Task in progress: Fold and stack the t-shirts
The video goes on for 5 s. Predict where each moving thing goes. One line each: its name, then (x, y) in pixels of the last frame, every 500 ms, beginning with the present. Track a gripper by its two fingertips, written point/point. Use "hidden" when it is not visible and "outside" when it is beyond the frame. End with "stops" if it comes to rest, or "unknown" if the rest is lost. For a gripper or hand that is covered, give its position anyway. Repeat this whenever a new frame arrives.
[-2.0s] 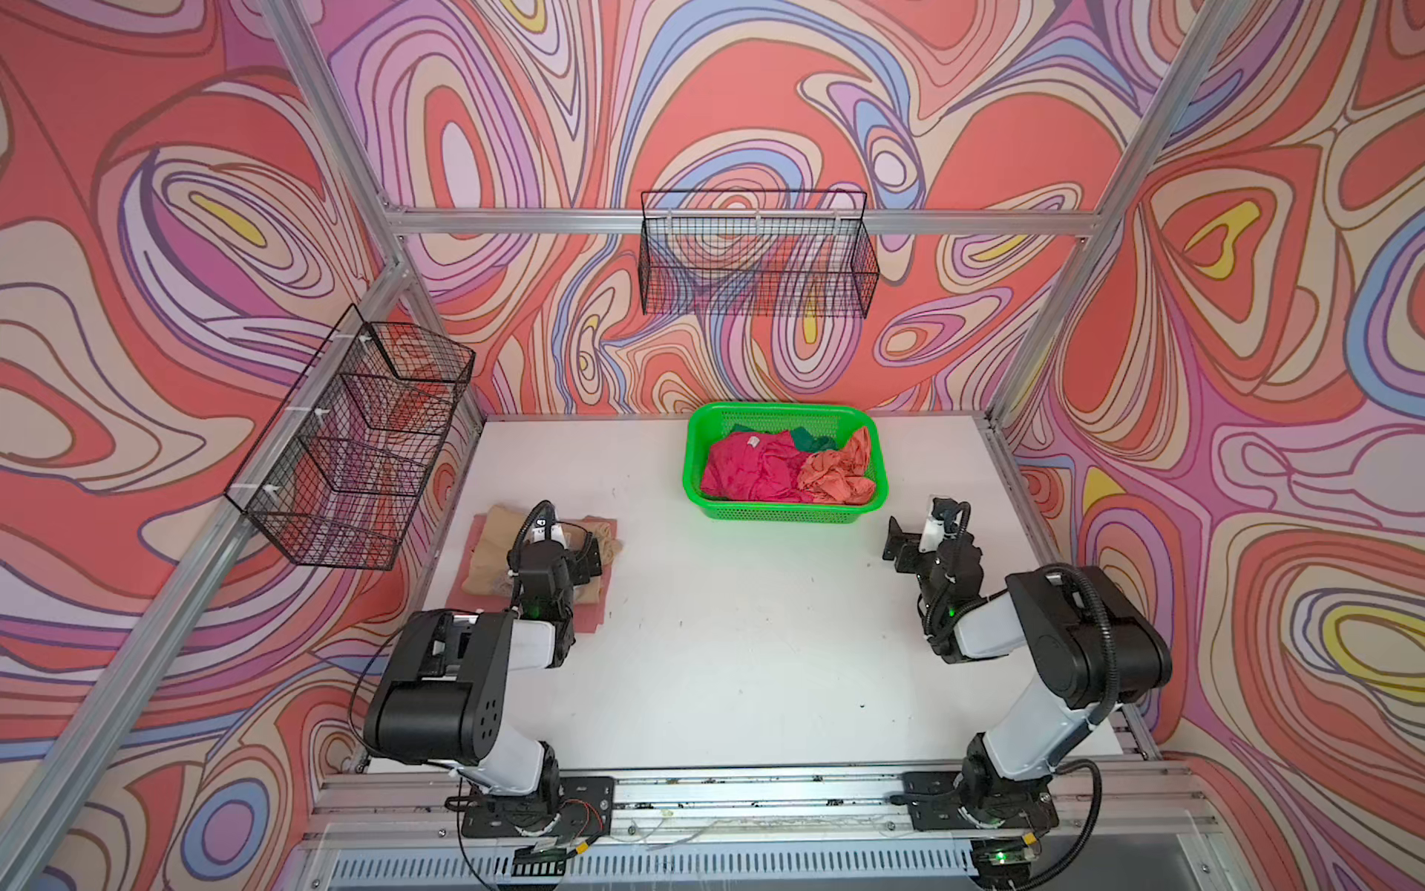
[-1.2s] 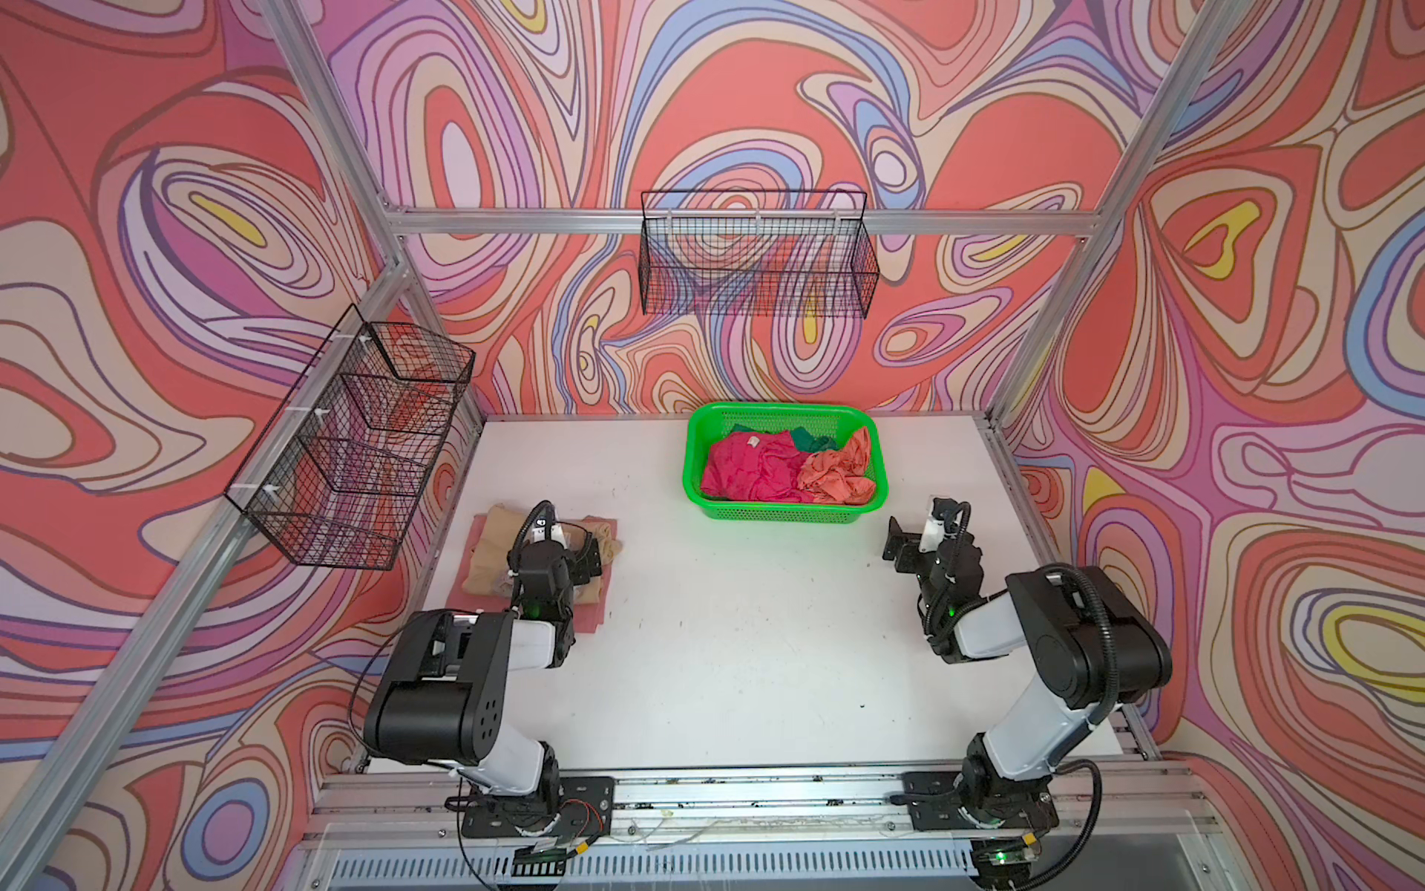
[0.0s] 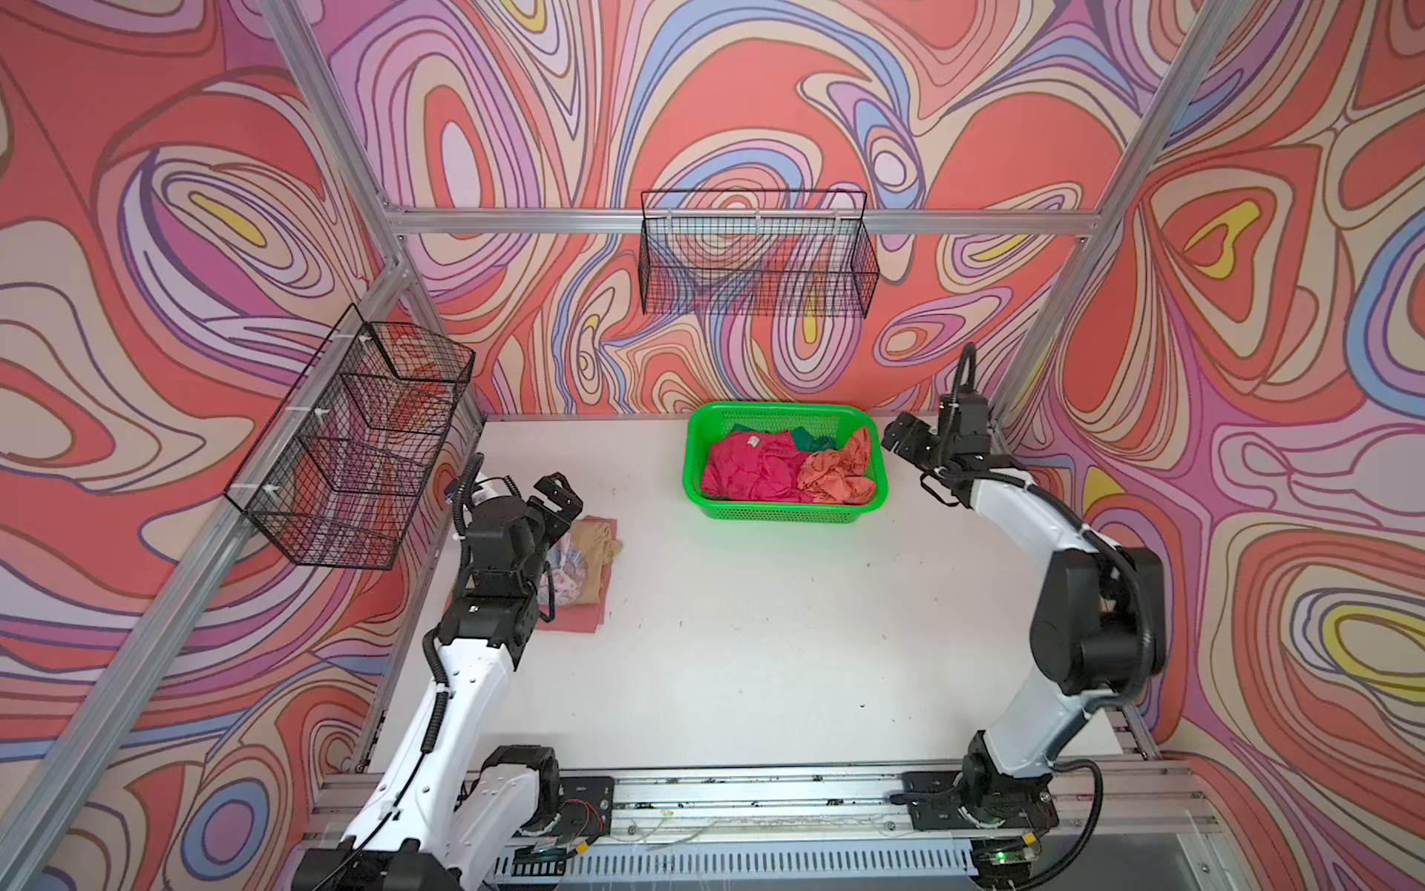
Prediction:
green plastic basket: (784, 461) (784, 461) (784, 456) (837, 488) (945, 532) (952, 498) (959, 465) stops
coral orange t-shirt: (837, 472) (837, 472) (832, 474) (875, 517) (957, 569) (955, 525) (957, 490) (954, 490) (959, 489) (962, 488) (886, 456)
magenta t-shirt: (750, 466) (750, 466) (752, 455) (813, 479) (923, 512) (934, 477) (942, 447) stops
dark green t-shirt: (808, 441) (808, 441) (814, 439) (884, 476) (997, 537) hidden hidden hidden hidden hidden hidden
robot's left gripper: (523, 516)/(561, 476) (533, 556)/(584, 523) (540, 559)/(591, 528) (549, 559)/(601, 530) (567, 554)/(620, 531) (569, 554)/(623, 532) (569, 554)/(623, 532) (567, 555)/(622, 534) (543, 561)/(604, 541) stops
robot's right gripper: (887, 426)/(927, 451) (857, 454)/(883, 465) (861, 478)/(871, 483) (906, 526)/(909, 528) (1003, 609)/(1005, 612) (987, 558)/(988, 562) (980, 523)/(981, 526) (999, 466)/(1006, 513) (942, 460)/(961, 497) (955, 471)/(955, 471) (1020, 338)/(1020, 338)

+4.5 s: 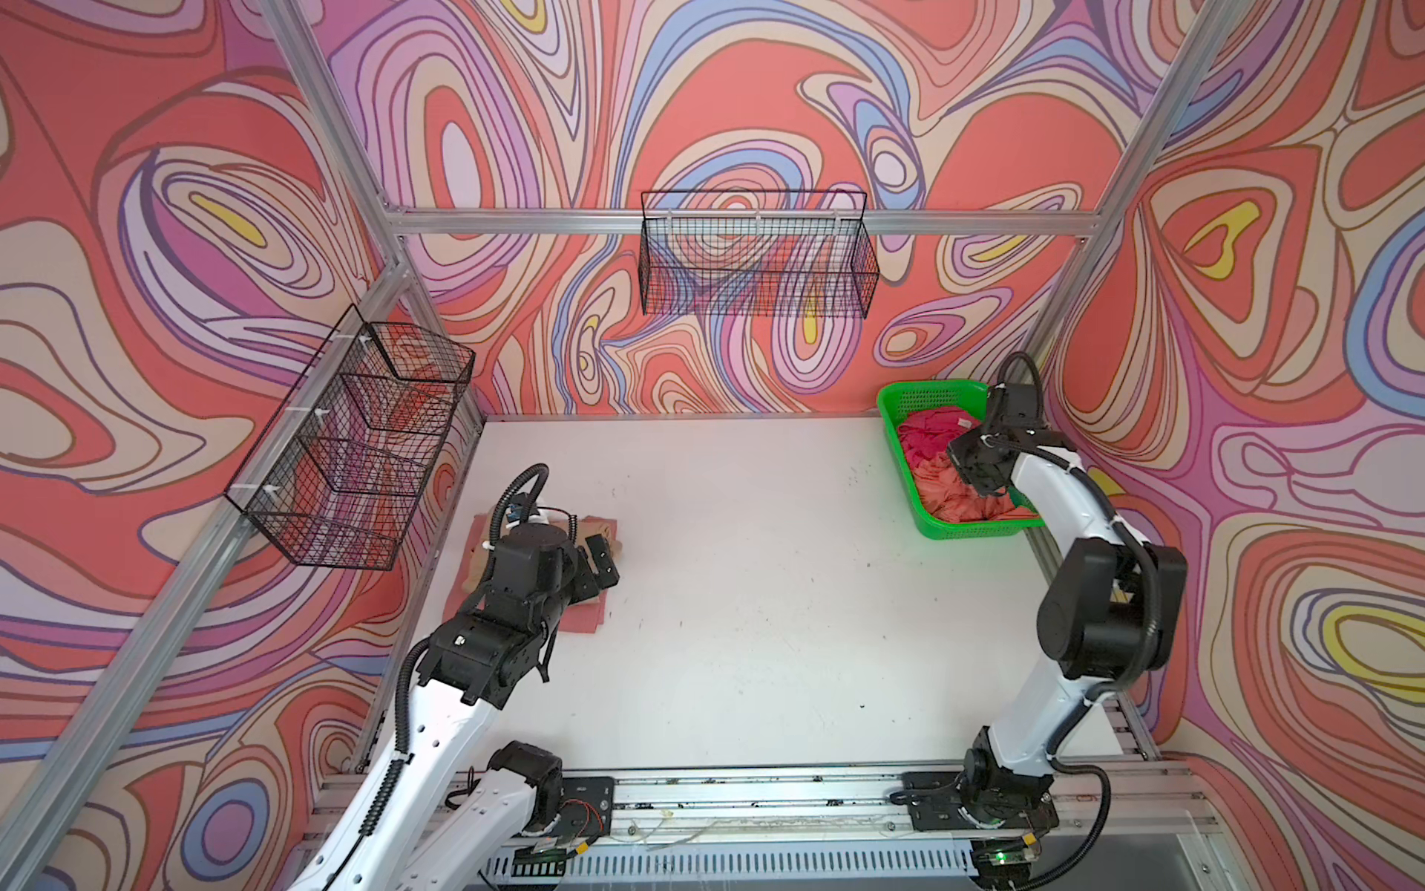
coral orange t-shirt: (962, 488) (880, 453) (799, 419) (781, 561) (795, 586) (797, 588) (799, 589) (794, 569) (778, 528) (761, 538) (744, 523)
robot's left gripper: (546, 563)/(606, 542) (550, 564)/(610, 544) (549, 561)/(610, 543) (555, 560)/(615, 543) (562, 562)/(621, 545) (563, 562)/(622, 546) (563, 562)/(622, 546) (569, 561)/(628, 546) (628, 548)/(678, 543) (675, 506)/(721, 521) (715, 504)/(727, 510)
robot's right gripper: (960, 464)/(960, 464) (1014, 329)/(1014, 329) (843, 311)/(843, 311) (819, 555)/(828, 567) (853, 508)/(885, 527) (776, 572)/(805, 573) (784, 574)/(785, 574) (802, 441)/(802, 441) (813, 370)/(813, 370) (778, 404)/(778, 404) (764, 425)/(764, 425)

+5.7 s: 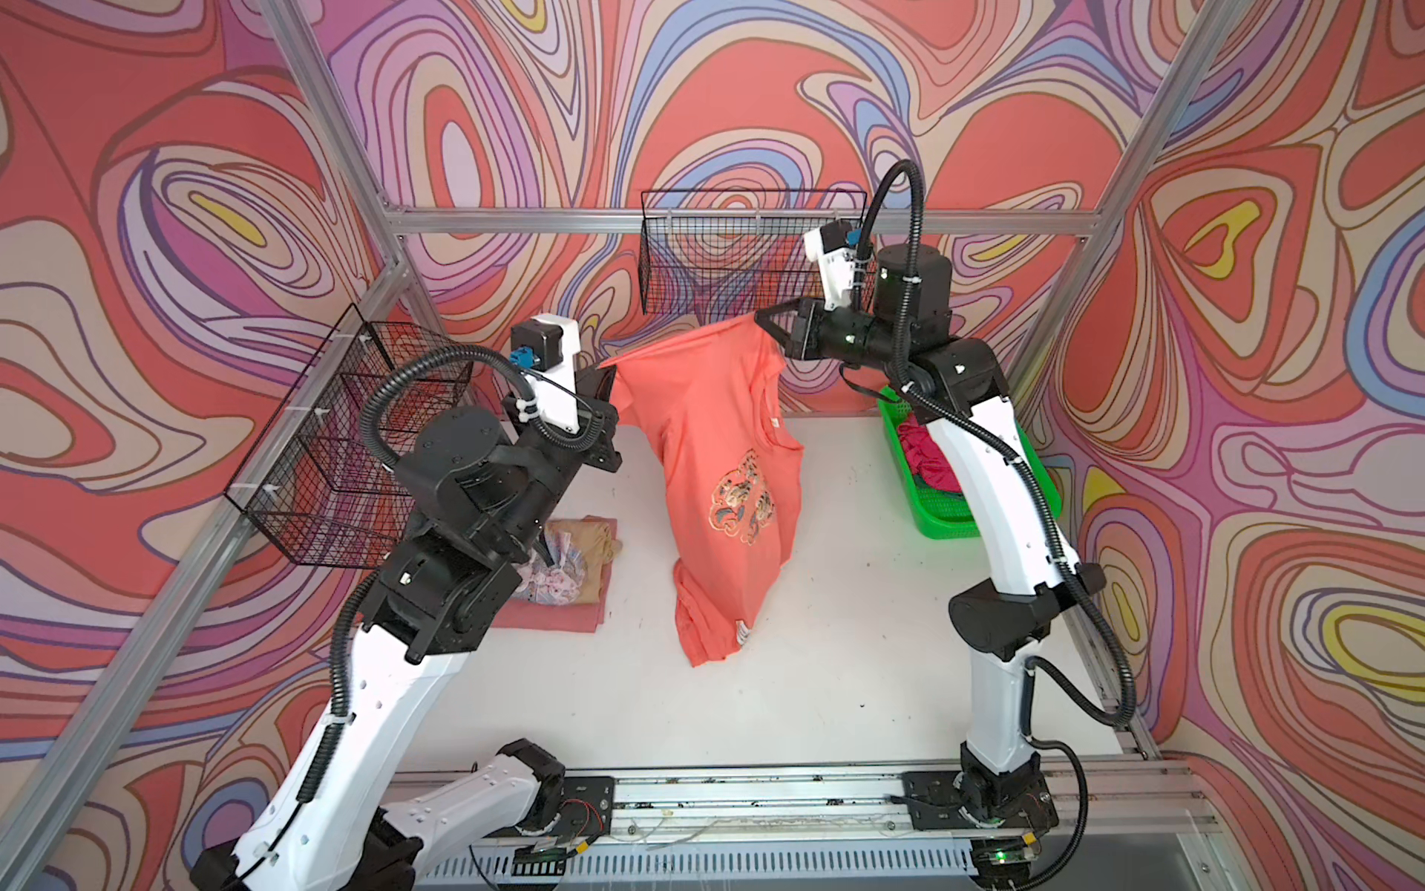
coral orange t-shirt: (721, 472) (734, 505) (773, 559) (762, 570) (770, 572) (770, 572) (770, 572) (770, 572) (762, 545) (760, 449) (772, 402)
robot's left gripper: (613, 364)/(614, 364) (668, 407)/(669, 408) (727, 602)/(746, 613) (665, 513)/(718, 513) (662, 522)/(704, 511) (671, 524)/(703, 517) (670, 513)/(701, 508) (680, 519)/(692, 517) (672, 473)/(674, 473) (632, 421)/(633, 421) (581, 354)/(583, 354)
robot's right gripper: (761, 315)/(761, 315) (839, 327)/(839, 327) (853, 504)/(853, 504) (867, 553)/(867, 553) (877, 514)/(919, 535) (813, 471)/(853, 483) (811, 465)/(841, 472) (816, 470)/(822, 471) (830, 432)/(830, 432) (920, 310)/(920, 310) (1080, 210)/(1080, 210)

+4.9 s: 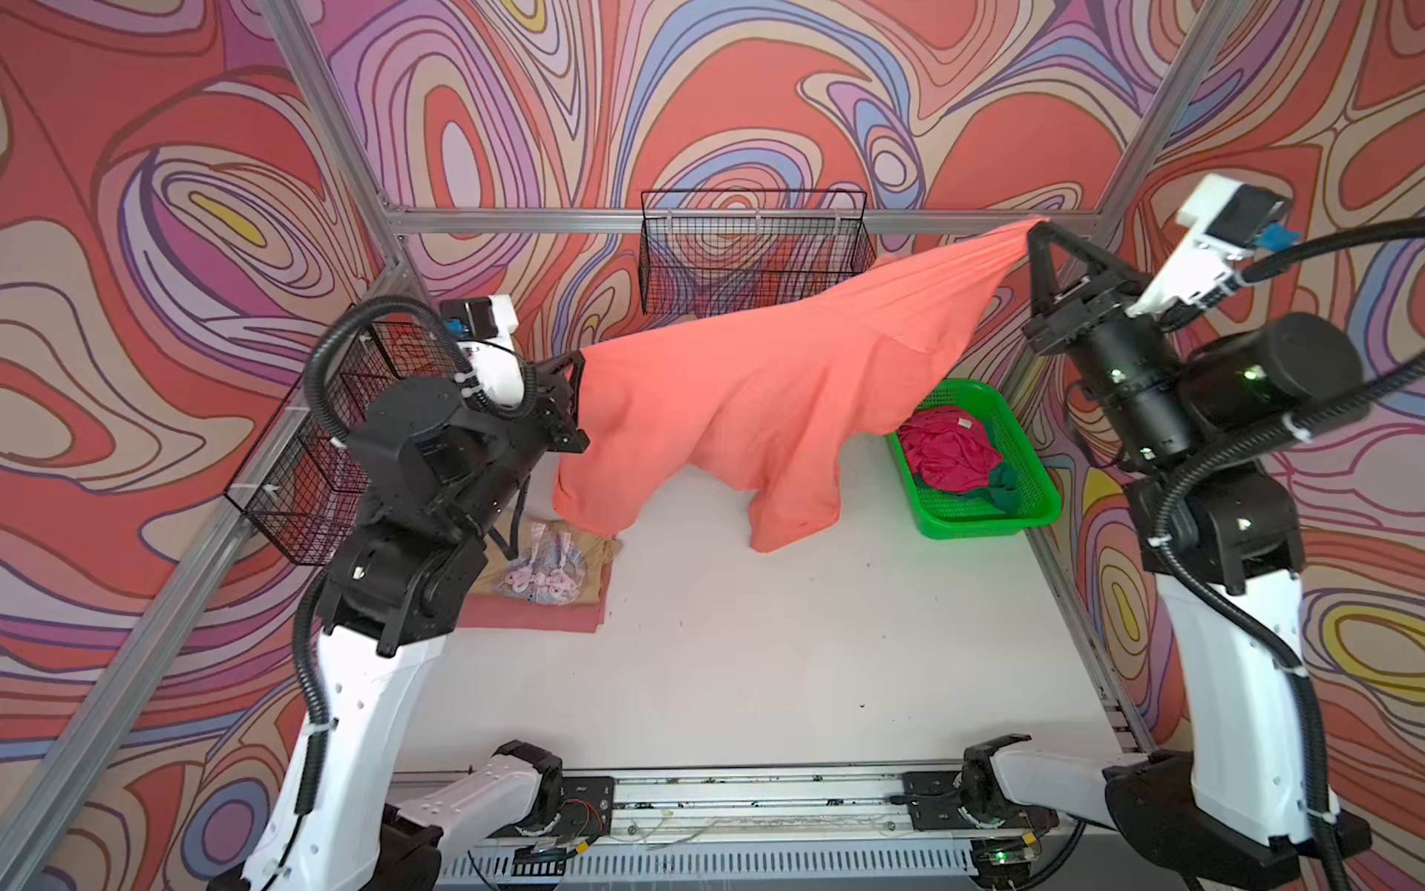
coral orange t-shirt: (770, 392) (778, 442) (779, 429) (785, 460) (797, 495) (814, 429) (830, 471) (803, 525) (775, 579) stops
robot's left gripper: (581, 356)/(582, 356) (554, 336)/(556, 337) (534, 345)/(536, 346) (572, 388)/(574, 388) (635, 424)/(636, 424) (612, 360)/(614, 361) (617, 397)/(618, 398) (687, 481)/(688, 482) (690, 463)/(691, 463) (657, 435)/(696, 445) (644, 438)/(695, 435)
robot's right gripper: (1034, 228)/(1034, 228) (1185, 189)/(1185, 189) (1195, 230)/(1195, 230) (1198, 279)/(1198, 279) (1054, 296)/(1054, 296) (1179, 250)/(1179, 250) (1149, 283)/(1149, 283) (915, 405)/(915, 405) (877, 420)/(877, 420) (855, 412)/(867, 416) (863, 415)/(904, 432)

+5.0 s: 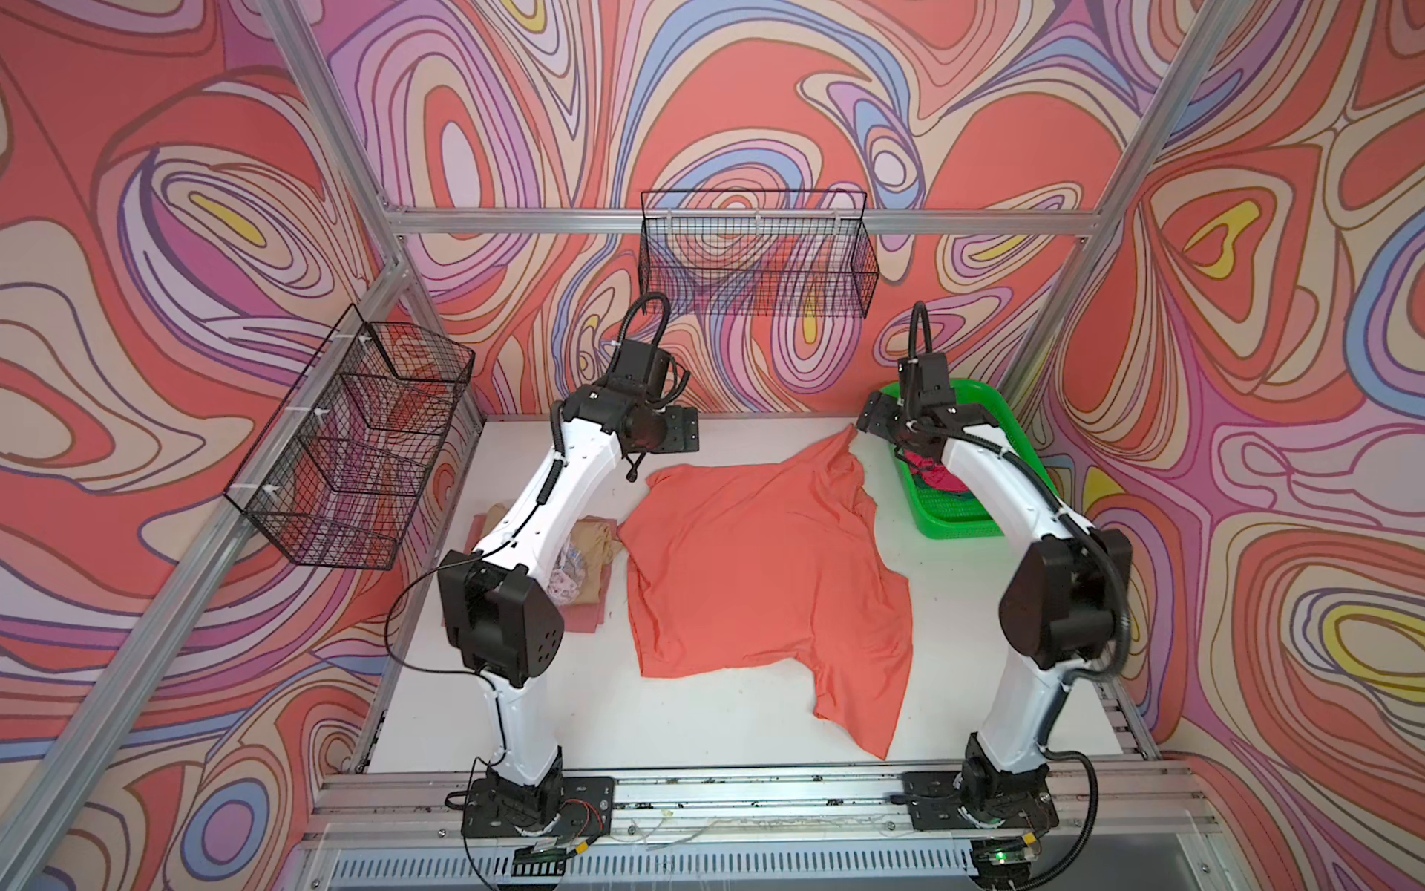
robot's left gripper: (644, 438)/(695, 435) (663, 550)/(711, 541) (666, 576)/(712, 565) (665, 578)/(711, 567) (659, 585)/(706, 576) stops
robot's right gripper: (863, 415)/(904, 432) (873, 565)/(894, 581) (893, 596)/(893, 596) (919, 607)/(919, 607) (912, 543)/(913, 546) (869, 511)/(870, 512) (874, 502)/(874, 502) (866, 491)/(875, 500) (855, 495)/(864, 502) (875, 501)/(881, 507) (872, 486)/(880, 494)

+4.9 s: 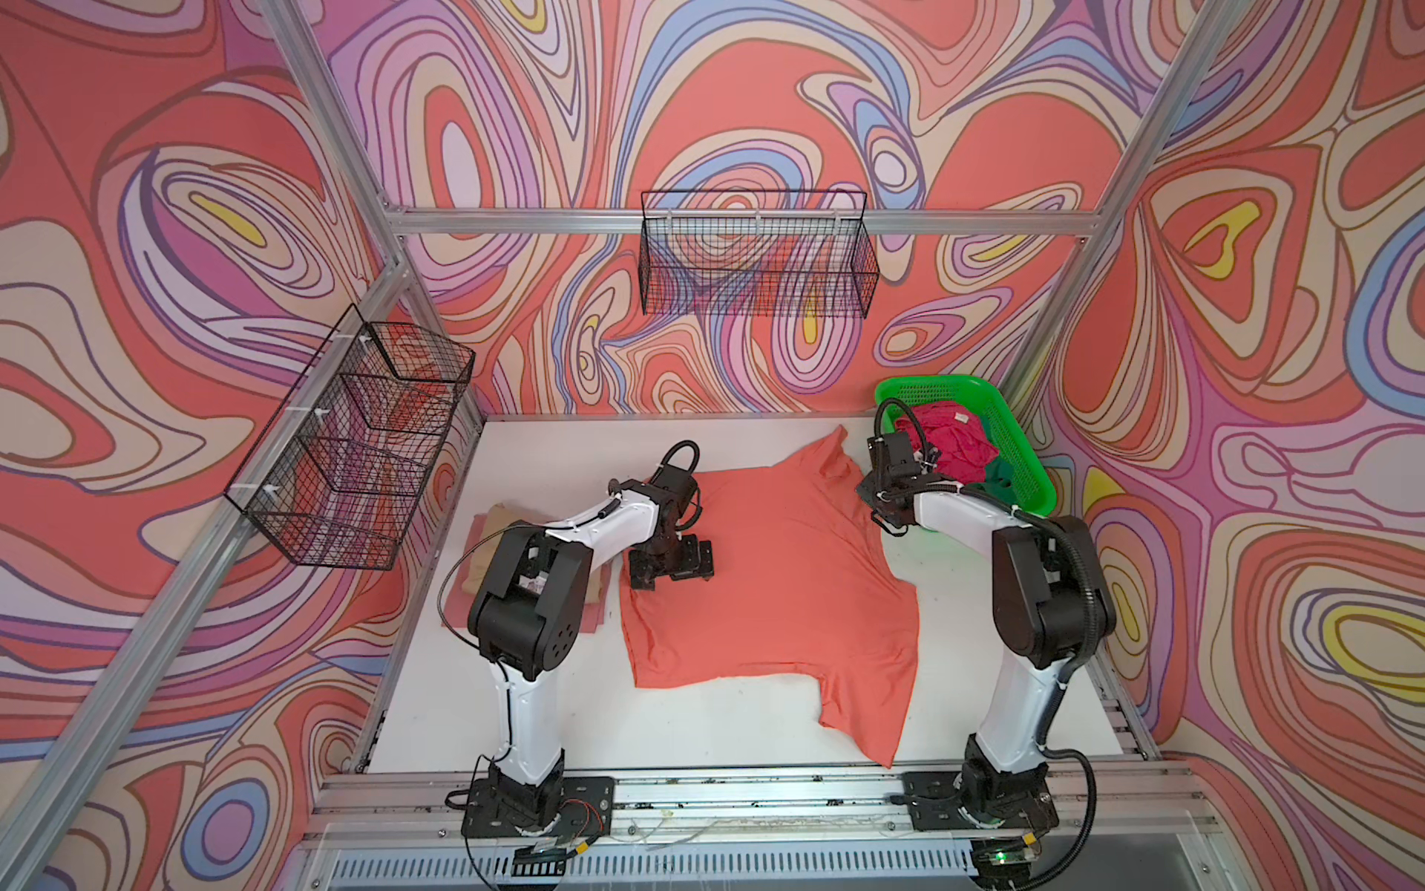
coral orange t-shirt: (775, 584) (775, 584) (775, 586) (775, 586) (776, 587) (789, 612) stops
robot's left gripper: (657, 587)/(708, 578) (657, 588)/(707, 579) (657, 588)/(708, 579) (664, 573)/(714, 562) (668, 591)/(717, 576) (675, 612)/(725, 598) (670, 539)/(721, 524) (628, 513)/(672, 498) (645, 516)/(670, 507) (665, 509)/(667, 509) (656, 490)/(657, 490)
robot's right gripper: (875, 492)/(883, 500) (860, 507)/(864, 511) (866, 512)/(869, 515) (867, 501)/(876, 508) (835, 546)/(844, 553) (864, 582)/(874, 588) (844, 496)/(884, 514) (833, 458)/(872, 472) (830, 456)/(869, 470) (829, 457)/(868, 471) (837, 439)/(877, 453)

